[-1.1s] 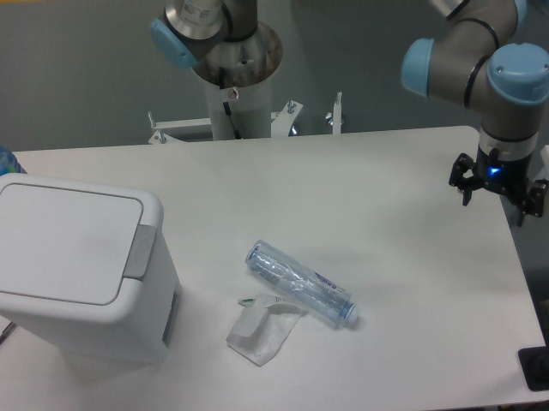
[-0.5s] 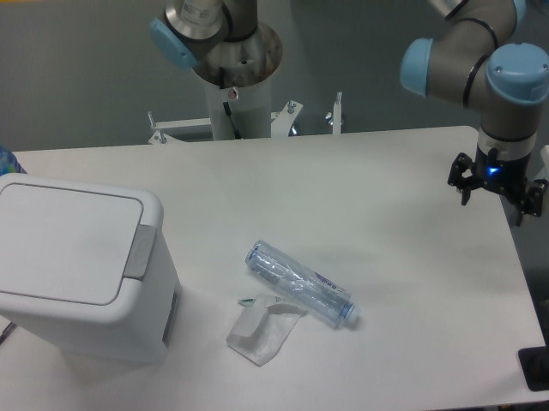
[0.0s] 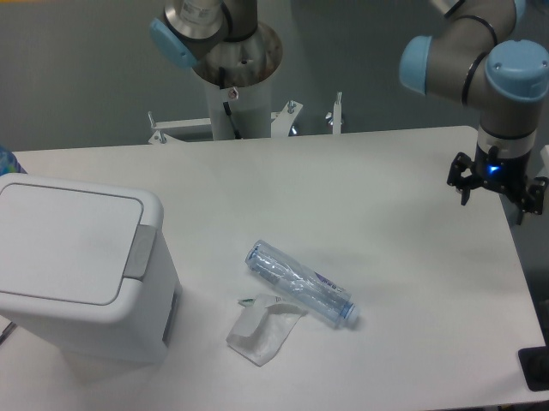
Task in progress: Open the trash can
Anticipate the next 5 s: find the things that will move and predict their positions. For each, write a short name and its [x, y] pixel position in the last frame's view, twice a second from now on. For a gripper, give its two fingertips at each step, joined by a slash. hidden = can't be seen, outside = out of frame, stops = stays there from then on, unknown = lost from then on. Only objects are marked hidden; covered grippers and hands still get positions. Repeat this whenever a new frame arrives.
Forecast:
gripper: [517, 221]/[465, 204] [511, 215]/[453, 208] [445, 236]/[384, 238] [365, 275]/[298, 282] [275, 285]/[203, 284] [245, 281]/[177, 279] [216, 257]/[145, 255] [202, 259]/[133, 256] [205, 256]/[137, 255] stops

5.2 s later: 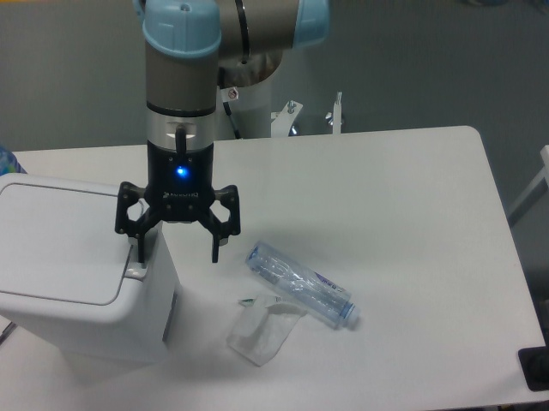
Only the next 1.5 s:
white trash can lid: [65, 243] [53, 234] [8, 211] [8, 211]
gripper: [212, 259]/[146, 259] [213, 261]/[146, 261] [212, 257]/[144, 256] [243, 260]/[175, 262]

